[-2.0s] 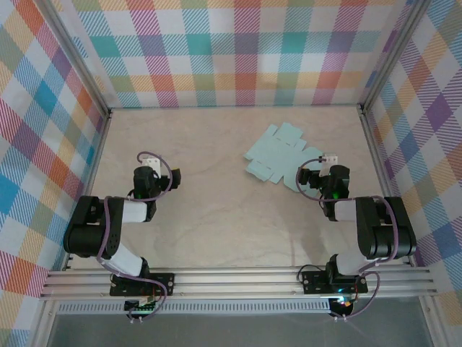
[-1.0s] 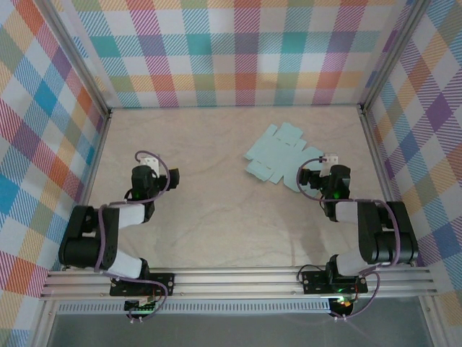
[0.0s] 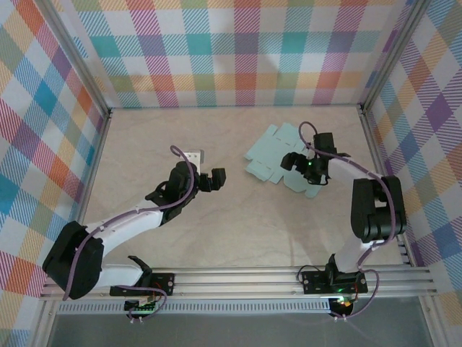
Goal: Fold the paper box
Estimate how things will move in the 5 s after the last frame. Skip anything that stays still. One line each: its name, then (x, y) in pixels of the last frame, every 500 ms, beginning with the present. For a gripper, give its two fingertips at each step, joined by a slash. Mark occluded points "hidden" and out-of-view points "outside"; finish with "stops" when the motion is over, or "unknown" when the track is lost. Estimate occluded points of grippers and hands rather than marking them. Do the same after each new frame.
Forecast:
light blue flat paper box: (286, 159) (278, 161) (268, 167) (264, 169) (252, 171) (244, 172) (240, 172) (238, 171) (242, 176) (239, 176) (236, 176)
robot's left gripper: (197, 168)/(221, 169) (190, 170)/(215, 170) (177, 174)/(202, 172) (179, 177)/(204, 175) (183, 179)/(207, 176) (188, 177)/(211, 173) (196, 174)/(218, 170) (194, 173)/(217, 169) stops
robot's right gripper: (284, 166)/(304, 175) (262, 179)/(282, 186) (238, 173)/(259, 177) (275, 154)/(296, 162) (264, 176)/(283, 182) (253, 183)/(274, 189) (272, 165)/(281, 173) (273, 166)/(273, 166) (277, 177)/(277, 177) (280, 160)/(294, 170) (261, 142)/(274, 148)

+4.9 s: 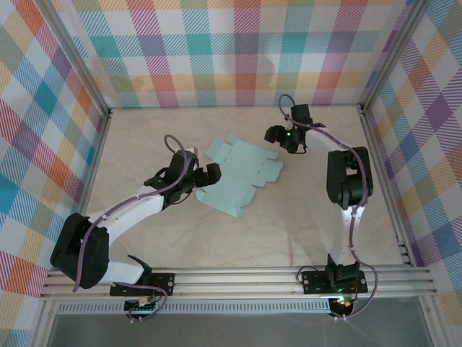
light blue flat paper box: (238, 175) (230, 180) (222, 184) (216, 189) (223, 193) (229, 197) (231, 199) (227, 198) (226, 200) stops
robot's left gripper: (192, 175)/(216, 170) (189, 173)/(213, 168) (189, 176)/(212, 171) (186, 179)/(210, 174) (179, 183)/(202, 177) (185, 189)/(207, 181) (196, 196)/(210, 190) (194, 190)/(209, 183) (189, 181)/(210, 175) (206, 190)/(215, 189) (209, 198)/(213, 197)
robot's right gripper: (267, 139)/(280, 145) (261, 155)/(270, 160) (255, 186)/(265, 189) (241, 162)/(249, 163) (235, 169)/(241, 170) (255, 186)/(261, 189) (256, 180)/(265, 184) (252, 190)/(259, 193) (250, 186)/(263, 188) (260, 166)/(275, 167) (254, 169)/(265, 164)

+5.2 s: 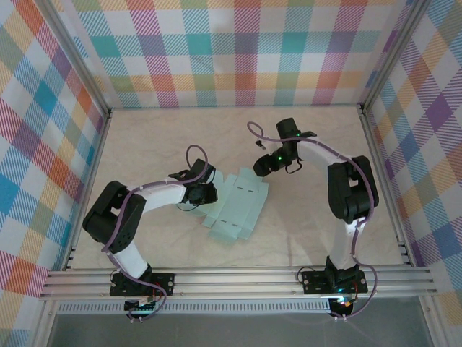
light blue flat paper box: (226, 202) (226, 202) (225, 201) (223, 201) (219, 205) stops
robot's left gripper: (209, 198)/(213, 197) (208, 197)/(213, 196) (206, 195)/(211, 194) (207, 193)/(213, 193) (210, 180)/(220, 180) (204, 193)/(211, 192) (202, 199)/(207, 198) (204, 199)/(207, 199) (204, 199)/(207, 199) (202, 201)/(204, 200) (201, 202)/(203, 200)
robot's right gripper: (255, 172)/(265, 166) (256, 171)/(260, 169) (258, 171)/(264, 169) (258, 186)/(263, 185) (253, 205)/(258, 204) (251, 184)/(261, 181) (249, 184)/(252, 183) (248, 185)/(248, 184) (243, 185)/(246, 184) (252, 190)/(268, 192) (239, 205)/(251, 211)

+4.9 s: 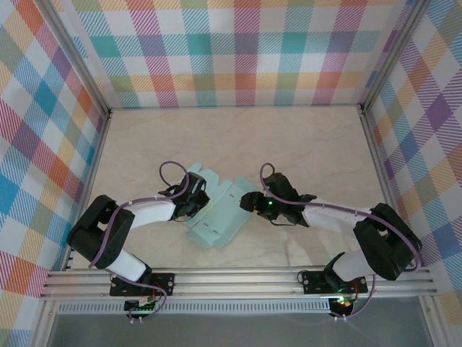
light blue flat paper box: (216, 205) (212, 209) (213, 209) (224, 206) (232, 207) (234, 208) (234, 208) (234, 203) stops
robot's left gripper: (202, 202)/(204, 200) (199, 204)/(201, 202) (199, 204)/(201, 202) (191, 188)/(207, 181) (206, 201)/(212, 199) (208, 205)/(211, 204) (208, 204)/(212, 203) (208, 188)/(226, 183) (236, 156)/(252, 149) (242, 171)/(254, 166) (246, 175)/(256, 170)
robot's right gripper: (242, 204)/(254, 209) (245, 213)/(257, 221) (244, 221)/(245, 223) (258, 198)/(258, 198) (264, 188)/(268, 187) (269, 198)/(278, 198) (269, 200)/(269, 200) (269, 191)/(270, 191) (265, 189)/(265, 189) stops

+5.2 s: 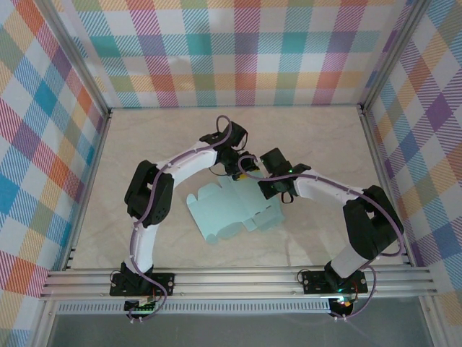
light blue flat paper box: (237, 205) (237, 206) (233, 206) (233, 209) (232, 210) (234, 210) (237, 213) (240, 214) (242, 213) (240, 213) (240, 209)
robot's left gripper: (248, 176)/(258, 171) (244, 178)/(257, 173) (233, 170)/(245, 164) (237, 158)/(247, 154) (242, 170)/(252, 166) (244, 179)/(253, 174) (249, 185)/(257, 180) (252, 183)/(255, 182) (245, 187)/(255, 180) (240, 185)/(251, 177) (232, 181)/(245, 172)

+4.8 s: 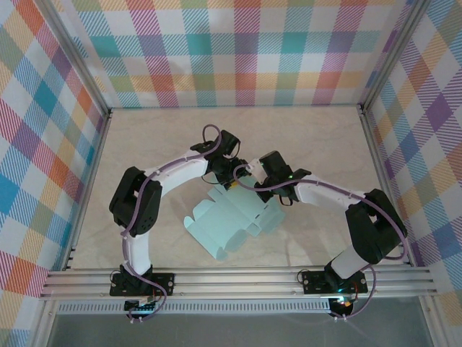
light blue flat paper box: (234, 215) (245, 205) (244, 214) (245, 209) (245, 210) (245, 210) (245, 208) (244, 200) (241, 196) (243, 199) (244, 204)
robot's left gripper: (236, 183)/(248, 175) (226, 171)/(237, 163) (236, 167)/(248, 156) (247, 172)/(256, 163) (253, 171)/(256, 168) (254, 171)/(256, 170) (243, 169)/(258, 157) (183, 171)/(196, 159) (207, 178)/(214, 173) (218, 178)/(223, 175) (221, 186)/(226, 184)
robot's right gripper: (260, 185)/(260, 185) (273, 185)/(273, 185) (269, 186)/(269, 186) (269, 180)/(269, 180) (268, 180)/(269, 180) (268, 180)/(268, 180) (269, 182)/(269, 181) (272, 178)/(272, 177) (269, 175)/(270, 175) (270, 178)/(270, 178) (270, 180)/(270, 180)

